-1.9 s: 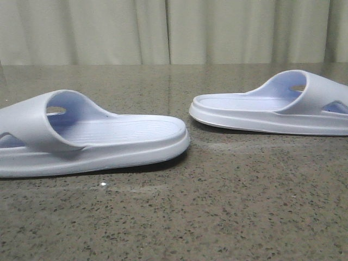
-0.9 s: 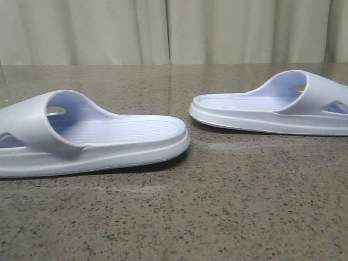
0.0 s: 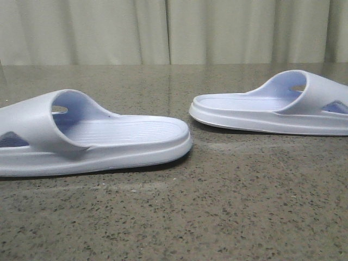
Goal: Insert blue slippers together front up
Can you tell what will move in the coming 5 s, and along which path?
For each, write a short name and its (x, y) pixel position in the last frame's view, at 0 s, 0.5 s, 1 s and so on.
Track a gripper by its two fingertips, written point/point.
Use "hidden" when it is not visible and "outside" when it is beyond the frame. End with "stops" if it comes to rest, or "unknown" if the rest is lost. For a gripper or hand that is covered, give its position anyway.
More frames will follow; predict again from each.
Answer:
pale blue slipper: (84, 138) (86, 132) (104, 89) (109, 46) (110, 21) (111, 26) (112, 29) (111, 30) stops
pale blue slipper: (281, 107) (281, 107) (281, 107) (281, 107) (281, 107) (281, 107) (281, 107) (281, 107) (277, 106) (275, 95) (276, 57)

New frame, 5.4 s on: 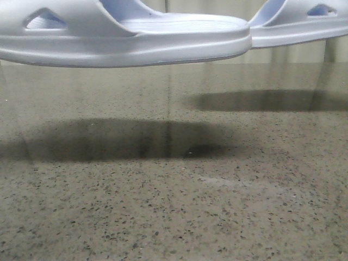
pale blue slipper: (111, 33) (110, 34) (107, 39) (104, 44) (103, 46) (110, 37) (116, 28) (114, 32) (109, 34) (107, 42) (106, 48)
pale blue slipper: (277, 22) hidden hidden hidden (259, 0) (251, 2) (242, 4) (232, 7) (220, 11) (216, 23) (212, 33)
right gripper: outside outside outside outside outside outside outside outside (334, 3)/(339, 18) (325, 20)/(331, 35) (318, 35)/(324, 50)

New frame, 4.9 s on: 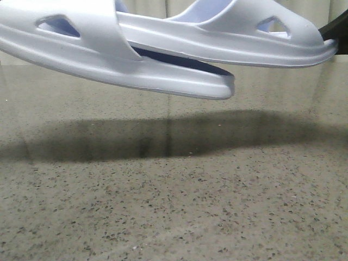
pale blue slipper: (106, 48) (107, 44) (109, 39) (112, 39) (114, 43) (116, 46) (119, 49) (120, 55) (119, 60) (121, 56) (119, 54)
pale blue slipper: (212, 33) (211, 31) (209, 28) (208, 27) (207, 29) (208, 31) (209, 33) (208, 43) (207, 54) (207, 45) (202, 43)
right gripper: (318, 34)/(325, 49) (318, 35)/(324, 50) (319, 34)/(324, 49) (319, 34)/(324, 49) (317, 35)/(323, 50) (316, 36)/(322, 51) (315, 38)/(321, 52) (310, 50)/(316, 64) (302, 64)/(308, 77) (299, 49)/(306, 62) (294, 46)/(302, 59)

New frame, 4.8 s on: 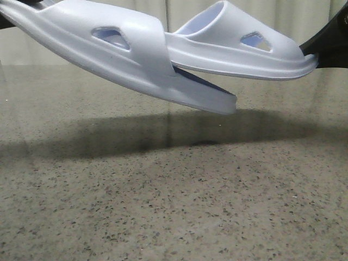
pale blue slipper: (120, 56) (116, 52) (121, 46) (131, 39) (143, 32) (156, 25) (161, 26) (152, 71) (146, 101) (143, 104) (142, 106)
pale blue slipper: (206, 45) (198, 39) (206, 31) (224, 21) (243, 12) (259, 5) (265, 4) (251, 55) (237, 91) (231, 92) (230, 91)
left gripper: (41, 0)/(31, 20) (35, 0)/(26, 17) (34, 0)/(25, 15) (37, 0)/(28, 15) (39, 0)/(30, 14) (37, 0)/(29, 12) (42, 0)/(31, 16) (60, 36)/(47, 55) (68, 67)/(57, 85) (68, 73)/(57, 90) (68, 73)/(57, 95)
right gripper: (298, 50)/(305, 63) (289, 40)/(297, 53) outside outside outside outside outside outside outside outside outside

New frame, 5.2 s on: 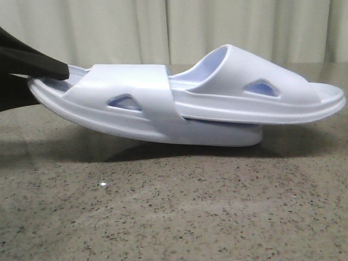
pale blue slipper: (142, 107) (141, 116) (141, 124) stops
left gripper: (68, 72)/(57, 97) (71, 65)/(54, 111) (67, 77)/(51, 121) (53, 53)/(31, 87) (36, 20)/(7, 42) outside outside outside outside outside outside

